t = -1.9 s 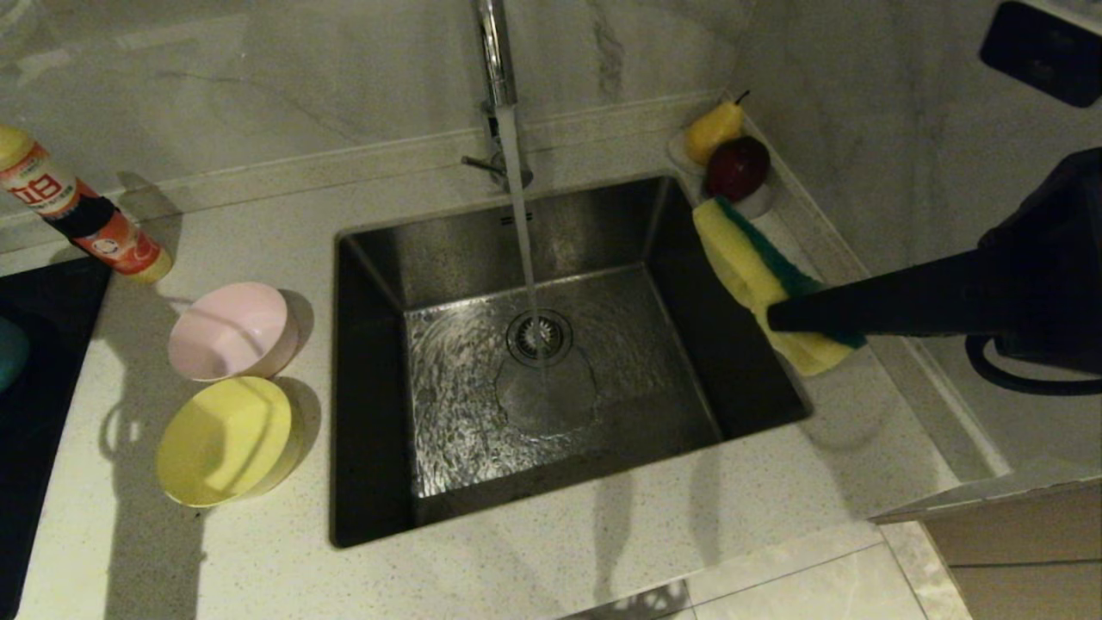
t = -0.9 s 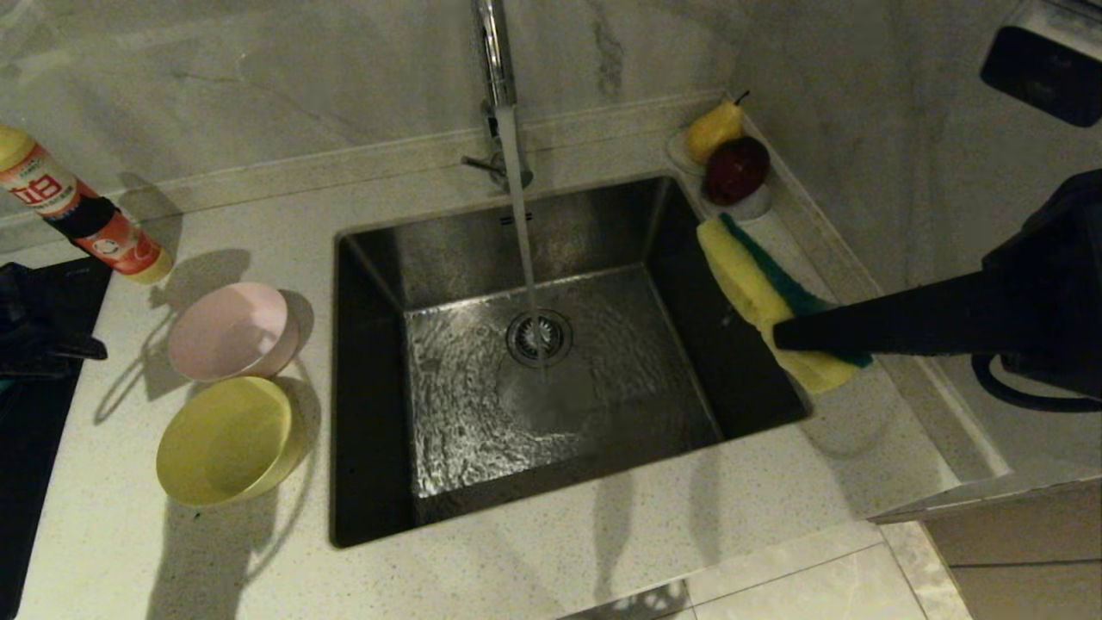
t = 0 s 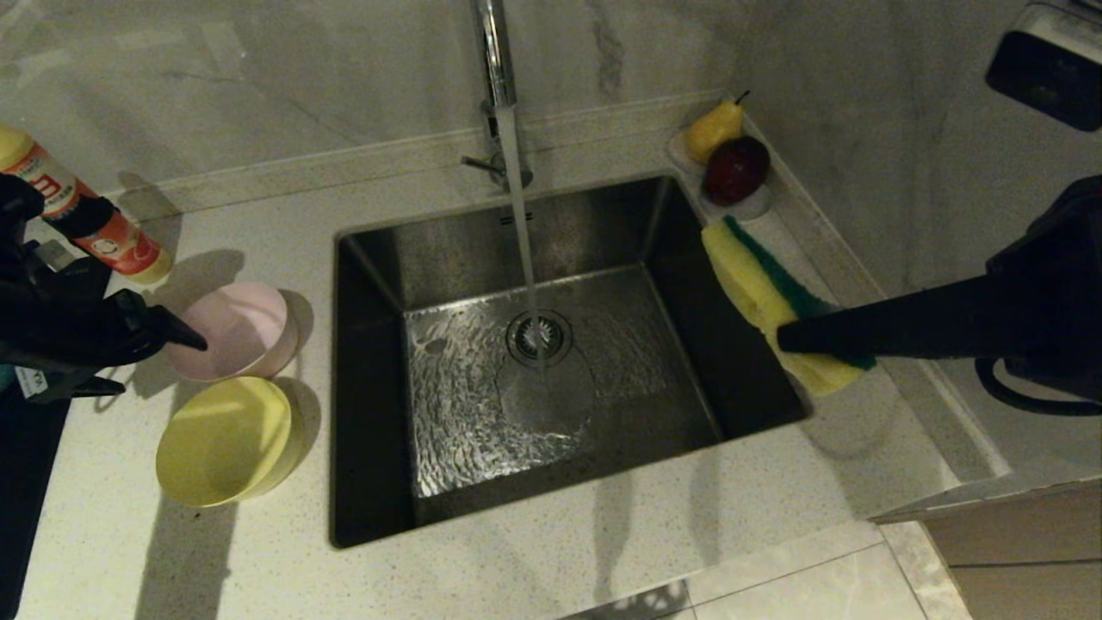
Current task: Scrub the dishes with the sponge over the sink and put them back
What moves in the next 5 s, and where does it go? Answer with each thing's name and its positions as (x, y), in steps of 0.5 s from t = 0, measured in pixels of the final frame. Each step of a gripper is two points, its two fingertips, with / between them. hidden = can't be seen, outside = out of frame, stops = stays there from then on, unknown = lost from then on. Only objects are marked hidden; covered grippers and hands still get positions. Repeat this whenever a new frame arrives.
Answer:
pink bowl: (232, 334) (232, 334) (227, 333) (204, 322) (269, 277) (335, 231) (405, 220) (482, 260) (508, 281) (511, 285) (472, 255)
yellow and green sponge: (785, 307) (793, 301) (801, 299) (812, 297) (807, 304) (801, 311) (795, 316) (791, 318) (787, 320) (788, 322) (790, 329)
robot's left gripper: (116, 379)/(195, 333) (130, 389)/(214, 340) (161, 374)/(188, 358) (152, 342)/(153, 342) (107, 234)/(108, 233) (247, 201)/(249, 200) (385, 241)/(386, 240) (450, 280)/(451, 279) (464, 293)/(465, 293) (470, 300)/(472, 300) (420, 264)/(421, 264)
robot's right gripper: (784, 262)/(785, 263) (792, 257)/(793, 258) (801, 254)/(801, 254) (816, 249)/(816, 249) (807, 259)/(807, 259) (798, 269)/(798, 269) (795, 273)/(796, 274) (791, 275)/(791, 275) (785, 278)/(785, 279) (788, 279)/(789, 279) (789, 287)/(790, 287)

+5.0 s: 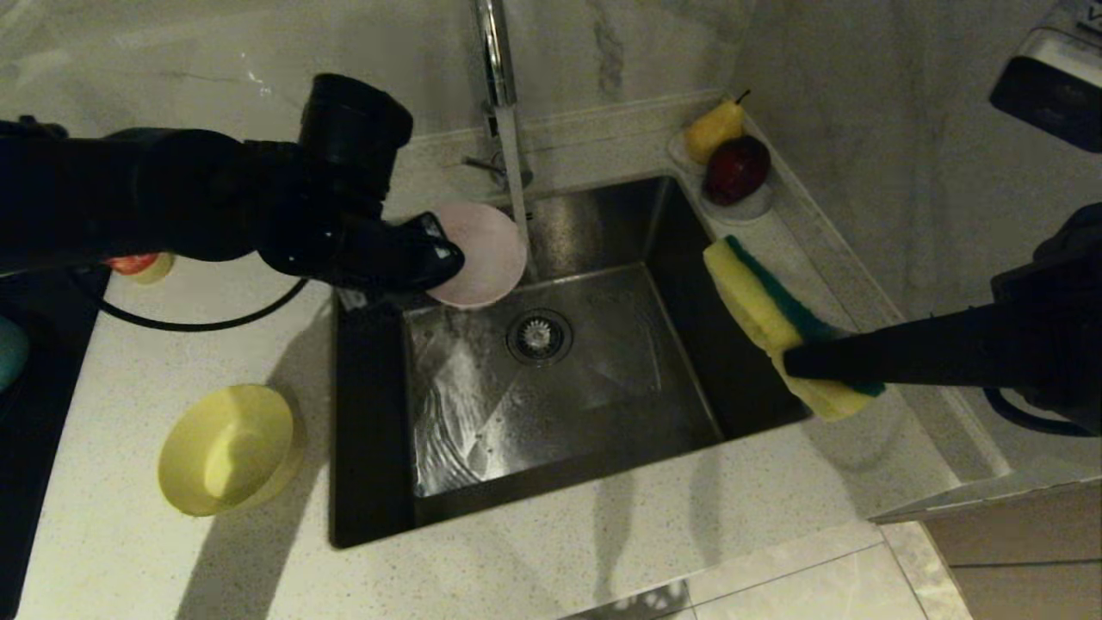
pink bowl: (472, 255) (413, 183) (358, 105) (329, 101) (351, 202) (373, 303) (417, 333) (473, 321) (496, 322) (496, 314) (500, 324)
yellow and green sponge: (790, 329) (781, 332) (771, 329) (743, 326) (701, 328) (659, 330) (565, 354) (535, 373) (530, 362) (540, 352) (541, 323)
robot's left gripper: (420, 264)/(421, 264) (363, 196)/(365, 196) (298, 82)/(300, 82) (231, 15)/(233, 15) (255, 87)/(256, 87) (330, 310)/(331, 310) (372, 321)/(373, 321) (422, 304)/(424, 304) (439, 297)/(440, 297) (439, 290)/(440, 290) (441, 288)/(443, 288)
robot's right gripper: (789, 287)/(790, 287) (779, 292)/(780, 292) (770, 277)/(771, 277) (752, 287)/(753, 288) (750, 289)/(751, 289) (674, 287)/(675, 287) (560, 316)/(562, 316) (528, 341)/(530, 341) (519, 332)/(522, 332) (528, 322)/(530, 322) (534, 287)/(535, 287)

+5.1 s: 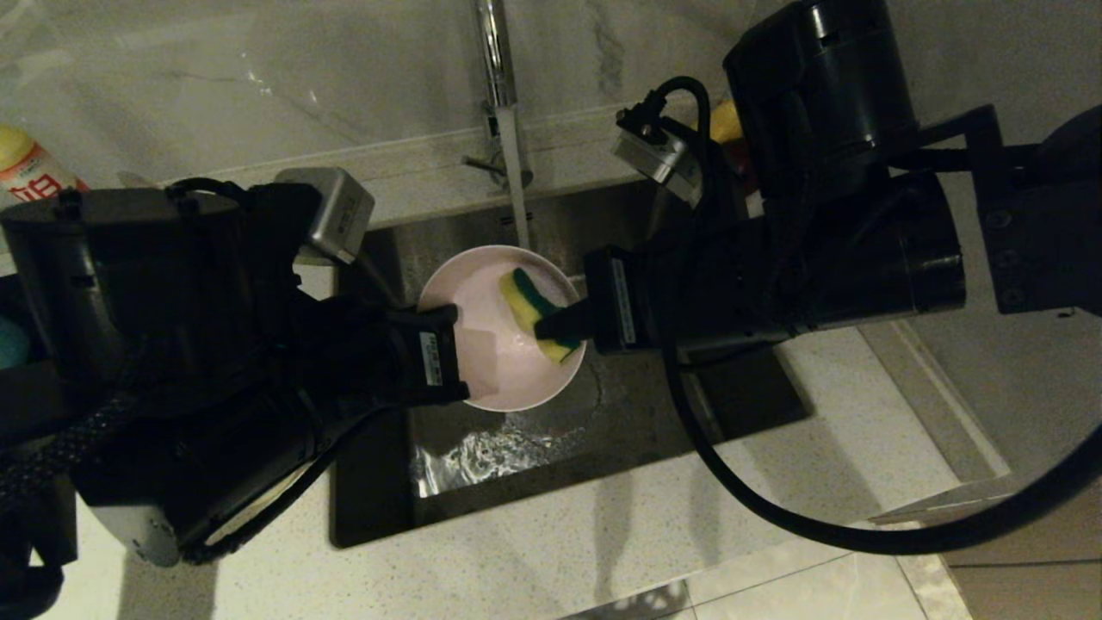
pink bowl: (501, 327) (494, 329) (485, 319) (477, 293) (478, 294) (481, 299) (484, 304) (486, 308) (479, 307) (456, 298) (476, 295)
yellow and green sponge: (541, 315) (541, 322) (524, 335) (484, 356) (473, 346) (492, 318) (512, 290) (514, 277) (527, 269) (617, 234) (676, 236)
robot's left gripper: (444, 298)/(446, 298) (443, 313)/(444, 313) (425, 276)/(427, 276) (418, 261)/(419, 261) (419, 262)/(420, 262) (417, 261)/(418, 261) (422, 270)/(424, 270) (428, 276)/(430, 276) (423, 277)/(425, 277) (398, 280)/(399, 280) (417, 312)/(418, 312)
robot's right gripper: (531, 279)/(533, 279) (516, 268)/(518, 268) (534, 307)/(536, 308) (472, 331)/(475, 331) (460, 328)/(462, 328) (515, 293)/(517, 293) (516, 229)/(519, 229) (479, 225)/(482, 226) (503, 220)/(505, 221) (611, 171)/(613, 172) (728, 145)/(729, 146)

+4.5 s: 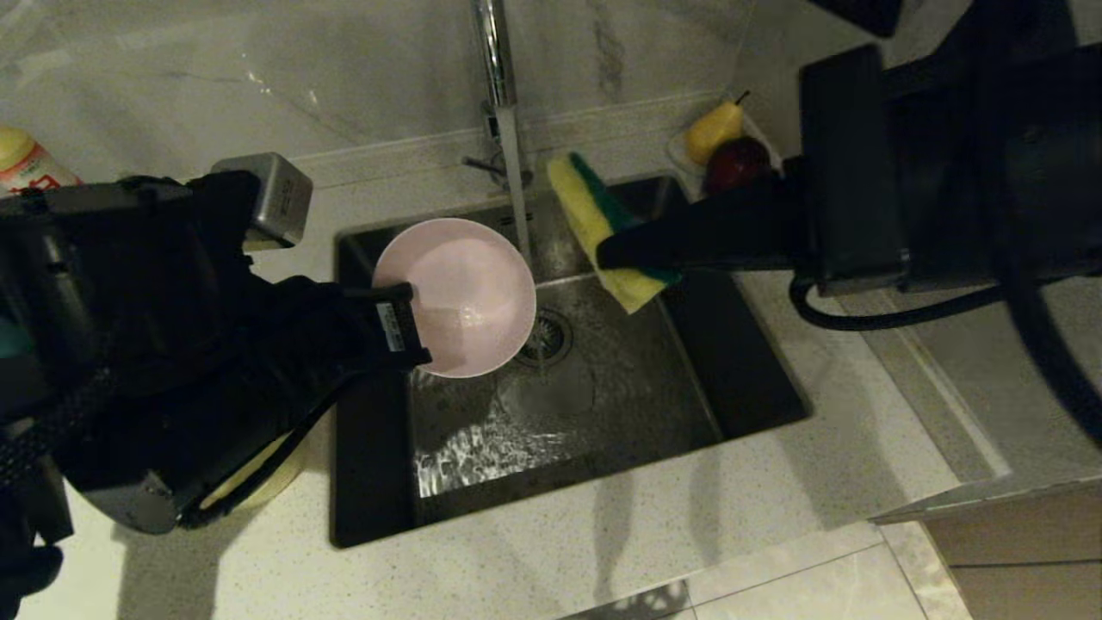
pink bowl: (455, 298) (475, 295) (495, 293) (513, 289) (516, 283) (513, 289) (507, 288) (484, 270) (440, 228) (394, 165) (345, 94)
yellow and green sponge: (613, 234) (672, 235) (731, 237) (776, 240) (771, 254) (779, 261) (788, 255) (790, 263) stops
robot's left gripper: (399, 279)/(401, 279) (413, 311)/(415, 310) (454, 315)/(455, 314) (465, 300)/(465, 299) (469, 298)/(470, 298) (464, 306)/(465, 306) (465, 309)/(466, 308) (439, 290)/(440, 289) (389, 230)/(391, 230) (341, 154)/(342, 154) (285, 72)/(287, 72)
robot's right gripper: (602, 177)/(603, 179) (724, 140)/(725, 142) (775, 170)/(775, 172) (781, 181)/(782, 182) (768, 205)/(769, 206) (783, 202)/(784, 203) (794, 187)/(794, 188) (792, 208)/(792, 209) (794, 206)/(795, 207) (792, 219)/(793, 220) (782, 220)/(783, 221)

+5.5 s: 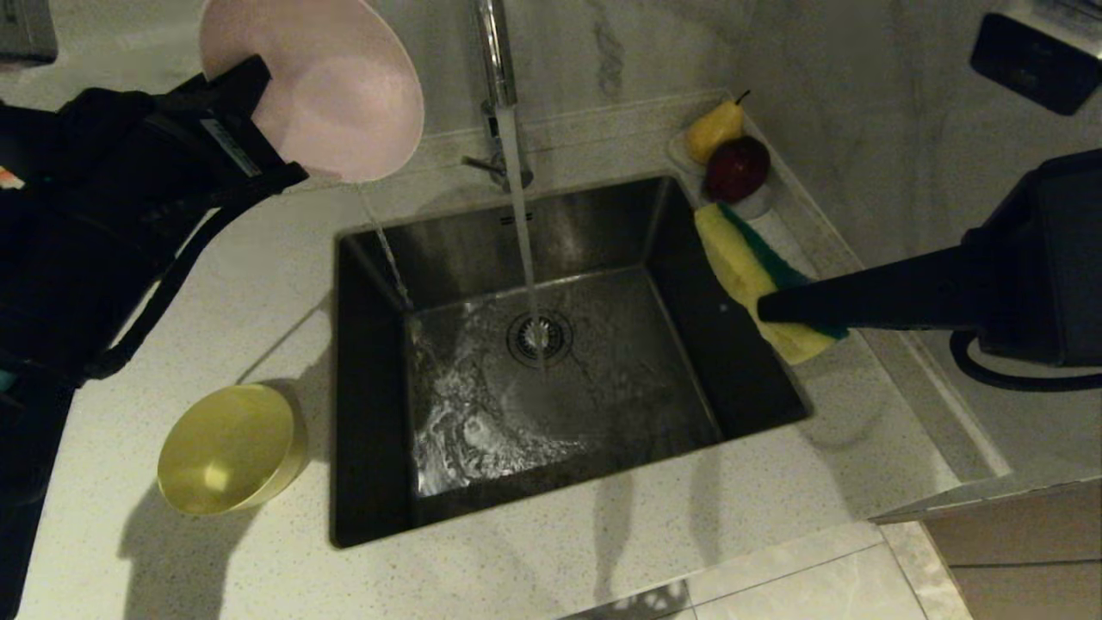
pink bowl: (312, 77) (307, 189) (234, 229) (143, 253) (98, 301) (93, 344) (99, 366) stops
yellow and green sponge: (768, 284) (764, 283) (773, 294) (761, 325) (757, 327) (757, 324) (756, 322) (762, 316) (763, 313) stops
robot's left gripper: (253, 55)/(255, 55) (264, 220)/(266, 220) (188, 249)/(190, 248) (92, 285)/(93, 284) (44, 336)/(46, 335) (42, 393)/(43, 392) (57, 411)/(63, 403) (18, 403)/(61, 342) (2, 362)/(75, 281) (68, 337)/(94, 315) (116, 397)/(125, 390)
robot's right gripper: (764, 235)/(765, 236) (755, 238)/(756, 239) (766, 254)/(768, 255) (751, 294)/(752, 295) (750, 289)/(751, 289) (749, 283)/(750, 283) (749, 284)/(750, 284) (756, 277)/(757, 277) (761, 259)/(762, 259) (759, 269)/(760, 269) (757, 277)/(758, 277)

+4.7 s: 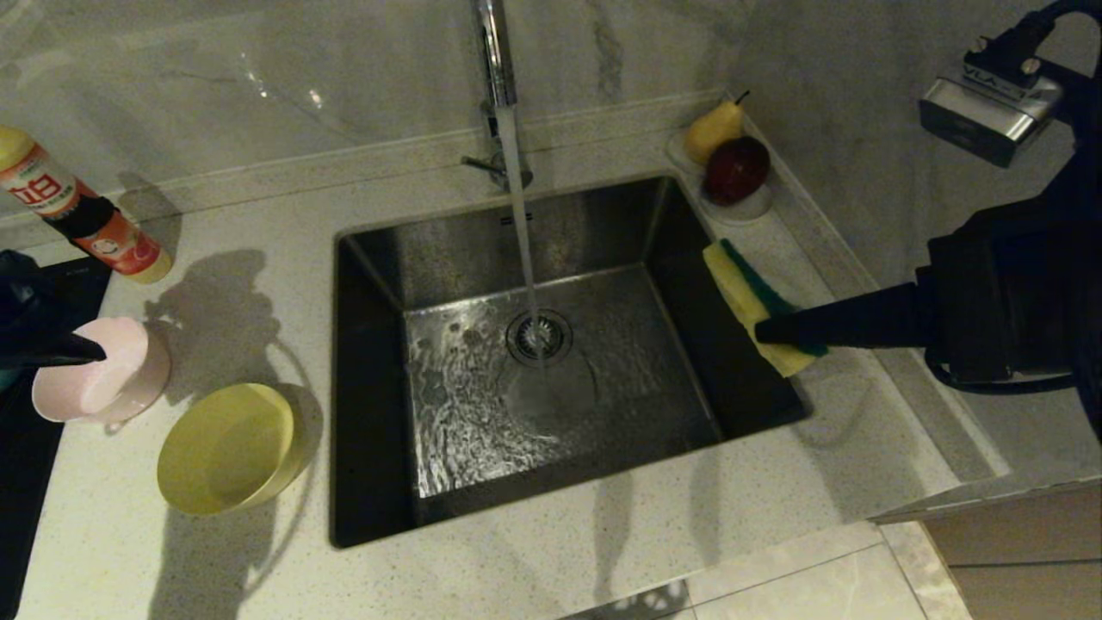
yellow bowl: (232, 449) (232, 449) (232, 449) (232, 449) (232, 449) (231, 446) (226, 409) (256, 295) (384, 257) (495, 285) (519, 295)
yellow and green sponge: (763, 308) (765, 307) (768, 304) (772, 303) (777, 305) (781, 308) (779, 317) (778, 332) (790, 344) (800, 355) (801, 358)
robot's left gripper: (91, 341)/(92, 340) (112, 426)/(148, 402) (115, 458)/(191, 406) (119, 479)/(212, 419) (140, 487)/(237, 426) (163, 477)/(218, 444) (188, 444)/(190, 442) (200, 313)/(201, 312) (363, 290)/(364, 290) (459, 303)/(460, 303) (477, 314)/(477, 313)
robot's right gripper: (757, 271)/(758, 271) (758, 271)/(759, 271) (759, 264)/(761, 265) (763, 268)/(764, 269) (769, 268)/(771, 268) (773, 271)/(774, 271) (771, 279)/(772, 280) (768, 295)/(769, 295) (787, 304)/(788, 304) (795, 316)/(796, 316) (795, 321)/(796, 321)

